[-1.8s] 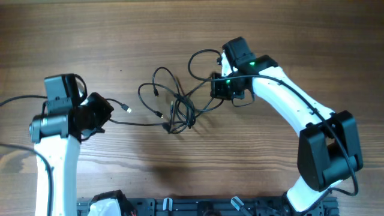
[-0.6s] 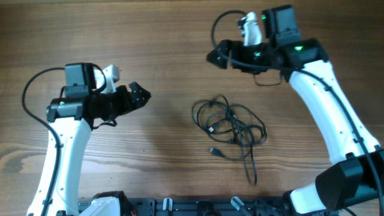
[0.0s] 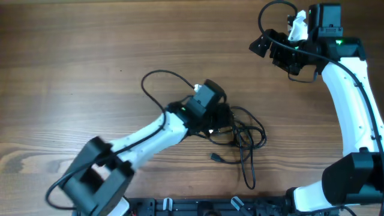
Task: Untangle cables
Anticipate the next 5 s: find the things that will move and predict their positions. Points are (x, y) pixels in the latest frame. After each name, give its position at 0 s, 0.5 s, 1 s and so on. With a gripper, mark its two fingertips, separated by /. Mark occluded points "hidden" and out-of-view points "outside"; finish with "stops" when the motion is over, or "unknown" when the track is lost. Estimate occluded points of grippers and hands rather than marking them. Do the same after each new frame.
short black cable: (233, 135) (218, 130) (203, 125) (198, 117) (201, 107) (198, 101) (171, 109) (159, 116) (196, 118) (200, 124) (197, 130)
long black cable: (242, 139) (226, 134) (209, 128) (204, 120) (206, 109) (202, 103) (176, 113) (164, 120) (197, 115) (203, 114) (198, 113)
long black cable: (233, 127) (220, 121) (206, 115) (202, 106) (203, 96) (199, 89) (173, 101) (162, 108) (199, 103) (205, 101) (201, 100)
robot's left gripper: (218, 121)/(233, 117) (231, 120)/(233, 119) (210, 106)/(210, 106) (192, 103)/(192, 103) (191, 91)/(191, 91) (191, 76)/(191, 76) (137, 85)/(137, 84) (128, 99)/(129, 99) (186, 88)/(186, 88) (152, 99)/(175, 85) (133, 110)/(156, 93)
robot's right gripper: (251, 47)/(273, 60) (251, 48)/(274, 61) (226, 62)/(251, 67) (205, 77)/(230, 77) (195, 86)/(216, 84) (206, 76)/(218, 77) (232, 76)/(240, 78) (252, 75)/(260, 77) (246, 81)/(253, 83) (233, 78)/(250, 80) (207, 108)/(227, 108)

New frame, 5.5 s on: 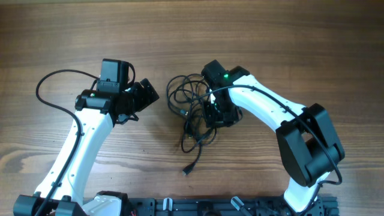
short black cable: (193, 135) (192, 135) (191, 135) (190, 135) (187, 135) (185, 135) stops
robot's left gripper: (133, 110)/(155, 93) (132, 110)/(156, 93) (123, 107)/(146, 90) (123, 107)/(146, 90) (123, 107)/(146, 90) (124, 106)/(146, 89) (125, 105)/(147, 89) (146, 109)/(164, 96) (161, 127)/(179, 116) (175, 146)/(187, 120) (179, 154)/(191, 126)
robot's right gripper: (207, 127)/(216, 127) (202, 108)/(204, 107) (193, 135)/(203, 123) (197, 156)/(200, 142) (193, 137)/(205, 129) (207, 132)/(224, 139) (194, 120)/(211, 125) (211, 111)/(229, 115) (214, 109)/(233, 114) stops

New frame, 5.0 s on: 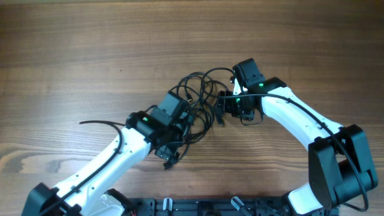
short black cable: (184, 134) (184, 132) (183, 125) (184, 117) (175, 112) (161, 109) (163, 106) (164, 104) (156, 102) (141, 101) (136, 99)
long black cable: (193, 110) (194, 108) (197, 108) (201, 109) (192, 109) (178, 108) (176, 107) (178, 105) (187, 97) (200, 83) (205, 83)
long black cable: (200, 98) (202, 97) (205, 98) (210, 99) (203, 99) (191, 97) (189, 98) (190, 97) (205, 88) (229, 75) (237, 77)
robot's left gripper: (179, 154)/(191, 126) (175, 140)/(178, 131) (173, 108)/(173, 108) (178, 90)/(178, 90) (149, 57)/(149, 57) (134, 70)/(134, 70) (141, 57)/(141, 57) (145, 60)/(145, 60) (114, 61)/(113, 61) (93, 99)/(93, 99) (82, 96)/(82, 96)
robot's right gripper: (214, 110)/(233, 114) (214, 110)/(234, 114) (214, 111)/(233, 114) (204, 93)/(220, 91) (206, 94)/(222, 93) (206, 94)/(222, 94) (190, 98)/(205, 100) (188, 97)/(199, 102) (229, 69)/(230, 69) (260, 52)/(260, 52) (252, 61)/(253, 61)

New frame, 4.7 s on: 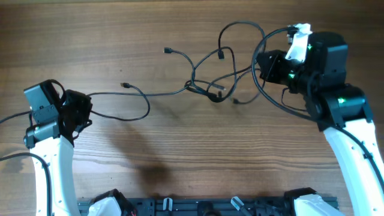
short black cable: (136, 101) (137, 98) (153, 107) (157, 107) (150, 101) (150, 101) (151, 101) (152, 102) (152, 102) (153, 103) (153, 108)
long black cable: (205, 78) (205, 86) (209, 96) (210, 103) (210, 103) (212, 103) (217, 100) (217, 99) (217, 99) (215, 99) (202, 96)
long black cable: (238, 69) (236, 83) (236, 88) (232, 95) (232, 95) (232, 95) (235, 92) (236, 92) (236, 92) (234, 92) (224, 93)
robot's left gripper: (88, 102)/(88, 102) (90, 88)/(90, 88) (113, 87)/(115, 85) (114, 84)/(128, 76) (181, 110)/(190, 110) (189, 115)/(196, 116) (196, 111)/(199, 112) (197, 111)/(199, 111) (198, 111)/(198, 111) (198, 111)/(198, 111) (186, 105)/(186, 105)
robot's right gripper: (259, 56)/(260, 56) (247, 61)/(248, 61) (236, 63)/(236, 63) (227, 61)/(247, 69) (228, 66)/(250, 74) (228, 66)/(250, 74) (228, 68)/(250, 76) (229, 73)/(251, 81) (229, 77)/(252, 84) (229, 77)/(252, 84) (221, 80)/(244, 84)

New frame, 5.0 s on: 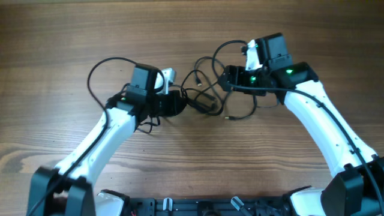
short black cable: (153, 108) (155, 121) (152, 121) (150, 120) (150, 119) (152, 120) (151, 121) (149, 122) (150, 129) stops
long black cable: (202, 96) (194, 116) (194, 118) (194, 118) (194, 118) (199, 118) (200, 117) (201, 116) (195, 113) (189, 109) (187, 108)
long black cable: (224, 94) (213, 104) (212, 104) (212, 104) (212, 104) (214, 103) (215, 103) (216, 102) (211, 102) (206, 103) (205, 102)
robot's left gripper: (186, 104)/(186, 104) (180, 99)/(180, 99) (170, 122)/(173, 120) (171, 134)/(182, 136) (174, 134)/(186, 137) (185, 138)/(193, 142) (185, 138)/(191, 140) (183, 133)/(184, 133) (175, 132)/(175, 132) (183, 114)/(183, 114) (184, 112)/(184, 112)
robot's right gripper: (218, 81)/(241, 85) (195, 97)/(215, 93) (195, 96)/(218, 92) (196, 96)/(219, 92) (196, 96)/(219, 92) (196, 96)/(219, 92) (196, 97)/(219, 94) (196, 97)/(219, 94) (196, 97)/(219, 94) (195, 98)/(218, 95) (187, 110)/(208, 101)

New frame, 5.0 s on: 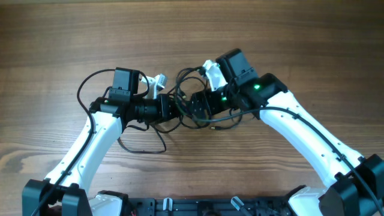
short black cable: (150, 130) (148, 128) (143, 110) (136, 81) (158, 110) (154, 115) (153, 118) (153, 118) (199, 114) (274, 109) (350, 104)
long black cable: (188, 108) (178, 105) (192, 95) (223, 82) (227, 83) (208, 106) (201, 116) (201, 116) (203, 117) (206, 119) (209, 121)
long black cable: (205, 102) (198, 105) (209, 100) (232, 89) (237, 89) (233, 107) (231, 113) (231, 112) (232, 113) (233, 114) (235, 115)
robot's left gripper: (184, 112)/(184, 112) (175, 102)/(175, 102) (165, 104)/(165, 104) (141, 79)/(141, 79) (164, 77)/(164, 77) (152, 90)/(174, 79) (90, 100)/(108, 78) (80, 106)/(97, 84) (80, 106)/(97, 84) (90, 108)/(107, 87) (161, 95)/(187, 90)
robot's right gripper: (188, 109)/(210, 100) (178, 115)/(193, 103) (194, 91)/(195, 91) (241, 67)/(242, 67) (236, 71)/(237, 72) (229, 71)/(243, 73) (158, 123)/(172, 112) (131, 148)/(141, 131) (141, 114)/(142, 114) (274, 9)/(275, 9) outside

